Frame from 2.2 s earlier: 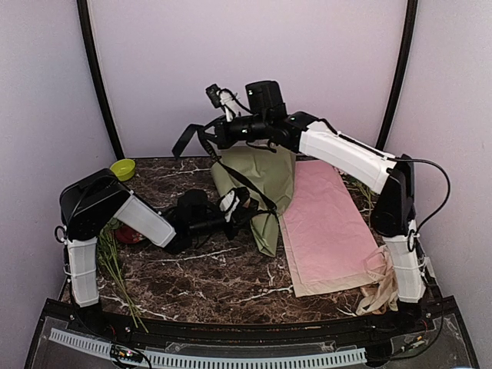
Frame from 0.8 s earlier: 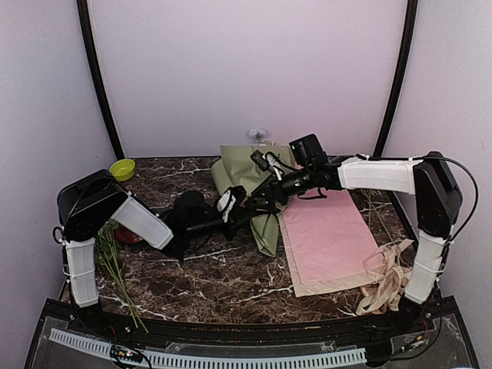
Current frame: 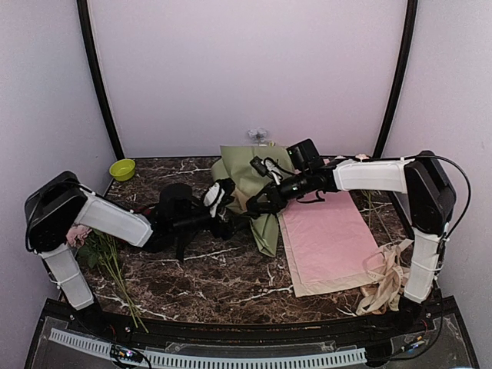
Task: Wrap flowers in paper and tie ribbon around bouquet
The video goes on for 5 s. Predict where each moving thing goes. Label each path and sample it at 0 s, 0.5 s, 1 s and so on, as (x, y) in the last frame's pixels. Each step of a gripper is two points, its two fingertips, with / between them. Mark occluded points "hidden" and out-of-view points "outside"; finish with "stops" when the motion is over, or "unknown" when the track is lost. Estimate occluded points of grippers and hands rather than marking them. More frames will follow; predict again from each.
black ribbon with gold lettering: (237, 220) (229, 225) (229, 225) (239, 219) (244, 218) (257, 222) (274, 228) (276, 228) (273, 226) stops
robot's left gripper: (235, 199)/(250, 219) (177, 218)/(196, 224) (176, 231)/(187, 234) (201, 226)/(201, 226) (290, 191)/(290, 192) (311, 252)/(311, 252) (320, 260)/(318, 280) (282, 205)/(286, 234) (248, 191)/(261, 208) (254, 188)/(262, 196) (257, 193)/(257, 193)
robot's right gripper: (251, 205)/(251, 204) (252, 200)/(252, 200) (252, 201)/(253, 201) (253, 195)/(254, 195) (256, 189)/(256, 188) (260, 184)/(261, 184) (261, 182)/(261, 182) (258, 183)/(259, 183) (254, 181)/(254, 181) (252, 183)/(252, 183) (262, 177)/(265, 177)

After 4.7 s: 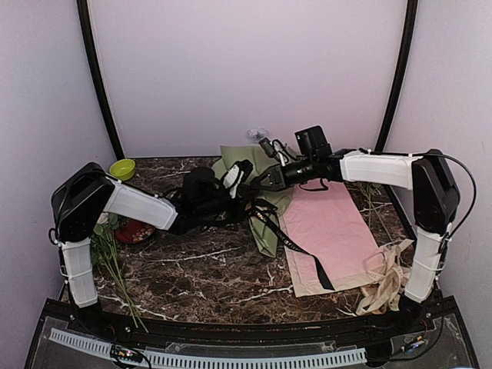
robot's left gripper: (258, 191)/(258, 191) (257, 193)/(257, 194) (256, 191)/(256, 191) (256, 194)/(256, 194) (258, 195)/(258, 195) (258, 195)/(258, 195) (256, 198)/(256, 199) (254, 202)/(254, 202) stops
robot's right gripper: (252, 186)/(254, 186) (264, 184)/(267, 184) (263, 207)/(263, 207) (262, 209)/(263, 208) (261, 199)/(262, 197) (258, 212)/(259, 211) (257, 219)/(256, 219) (257, 222)/(257, 222) (253, 211)/(253, 211) (252, 220)/(252, 219) (251, 222)/(251, 222)

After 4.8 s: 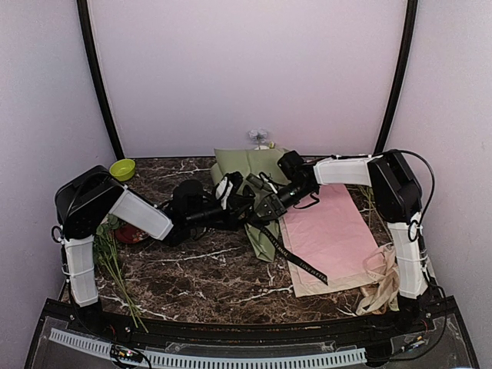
black ribbon with gold lettering: (269, 234) (269, 231) (268, 216) (266, 215) (265, 214) (263, 214) (260, 219) (257, 223) (255, 224) stops
robot's left gripper: (253, 201)/(253, 201) (250, 201)/(250, 202) (246, 203)/(247, 203) (246, 203)/(246, 204) (246, 204)/(246, 204) (235, 211)/(236, 212) (226, 215)/(226, 215) (223, 221)/(224, 221) (215, 223)/(221, 227) (192, 194)/(209, 202) (123, 181)/(148, 178)
robot's right gripper: (251, 221)/(252, 220) (255, 218)/(255, 218) (262, 204)/(262, 204) (263, 203)/(264, 202) (268, 200)/(268, 200) (289, 205)/(289, 205) (303, 219)/(304, 219) (302, 222)/(303, 222) (299, 218)/(310, 219) (324, 169)/(346, 170) (369, 178)/(393, 187)

